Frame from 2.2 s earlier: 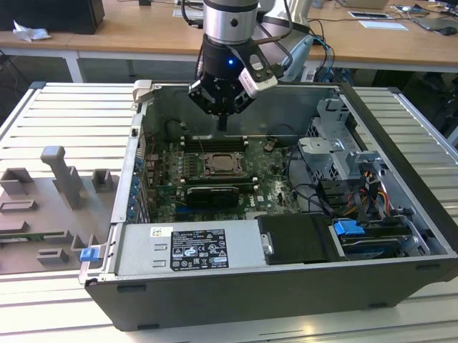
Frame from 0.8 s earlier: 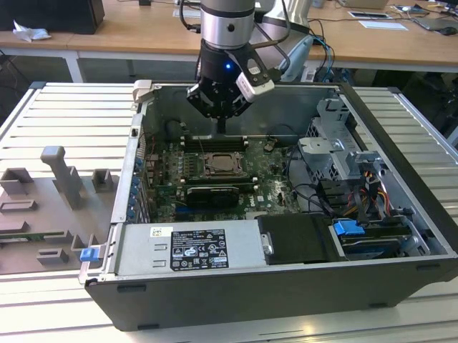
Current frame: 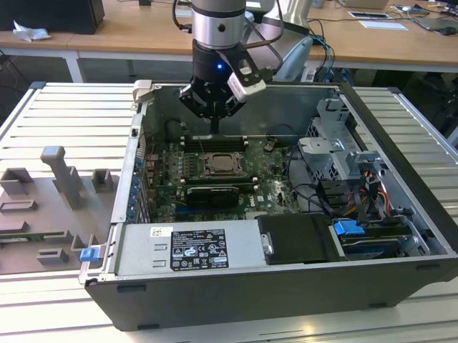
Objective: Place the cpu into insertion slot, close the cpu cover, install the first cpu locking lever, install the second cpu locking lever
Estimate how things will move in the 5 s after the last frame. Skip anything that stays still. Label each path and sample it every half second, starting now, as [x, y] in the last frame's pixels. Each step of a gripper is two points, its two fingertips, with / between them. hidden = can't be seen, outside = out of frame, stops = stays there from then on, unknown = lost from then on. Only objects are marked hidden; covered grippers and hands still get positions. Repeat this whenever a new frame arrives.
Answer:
metal cpu locking lever: [201, 145] [201, 145] [201, 145] [201, 145] [201, 145] [201, 145] [202, 145] [203, 144] [203, 144] [204, 144] [211, 145]
gripper: [213, 134]/[213, 134] [207, 137]/[207, 137] [196, 140]/[196, 140] [193, 143]/[193, 143] [191, 139]/[191, 139] [191, 138]/[191, 138] [195, 138]/[195, 138] [196, 138]/[196, 138] [197, 138]/[197, 138] [199, 138]/[199, 138] [201, 139]/[201, 139]

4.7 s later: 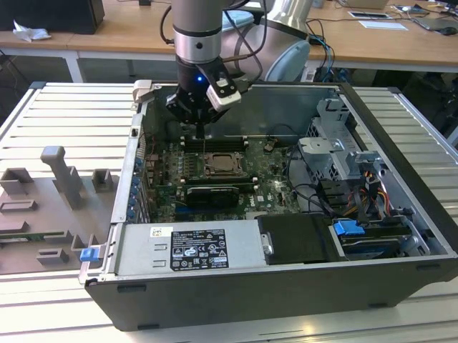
metal cpu locking lever: [205, 144] [215, 146] [219, 146] stops
gripper: [200, 139]/[200, 139] [202, 139]/[202, 139] [205, 140]/[205, 140] [207, 140]/[206, 140] [207, 140]/[207, 140] [207, 140]/[207, 140] [213, 140]/[212, 140] [214, 141]/[214, 141] [216, 143]/[215, 143] [220, 144]/[219, 144] [223, 144]/[222, 144]

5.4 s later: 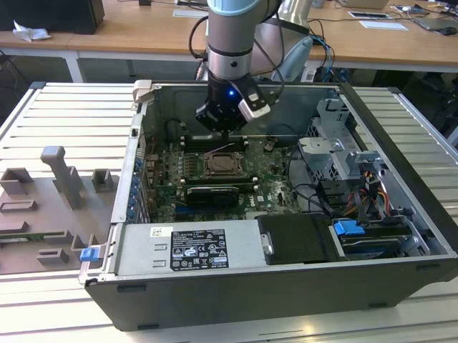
gripper: [224, 145]/[224, 145] [226, 146]/[226, 146] [228, 147]/[228, 147] [228, 149]/[228, 149] stops

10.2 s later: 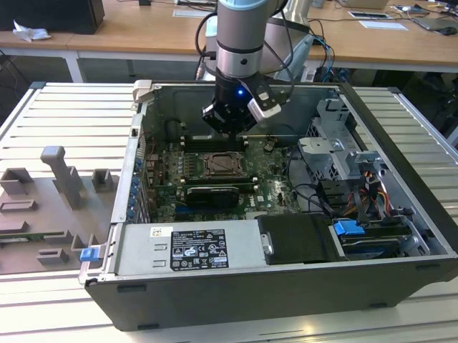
gripper: [231, 147]/[231, 147] [232, 148]/[231, 148] [232, 150]/[232, 150] [232, 151]/[232, 151] [232, 152]/[232, 152] [232, 153]/[232, 153] [232, 154]/[232, 154] [233, 151]/[233, 151] [233, 151]/[233, 151] [233, 154]/[233, 154] [232, 160]/[232, 160]

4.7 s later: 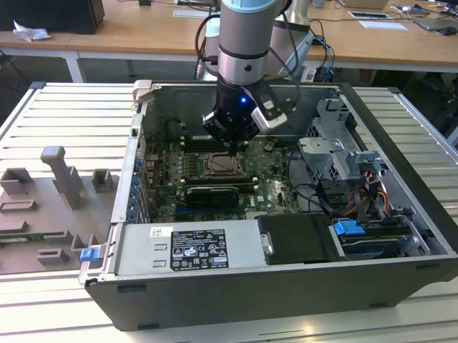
gripper: [233, 156]/[232, 156] [233, 162]/[232, 162] [233, 166]/[233, 166] [230, 168]/[229, 168] [222, 169]/[221, 169] [217, 172]/[216, 172] [211, 174]/[211, 174] [210, 176]/[210, 176] [208, 177]/[208, 177] stops

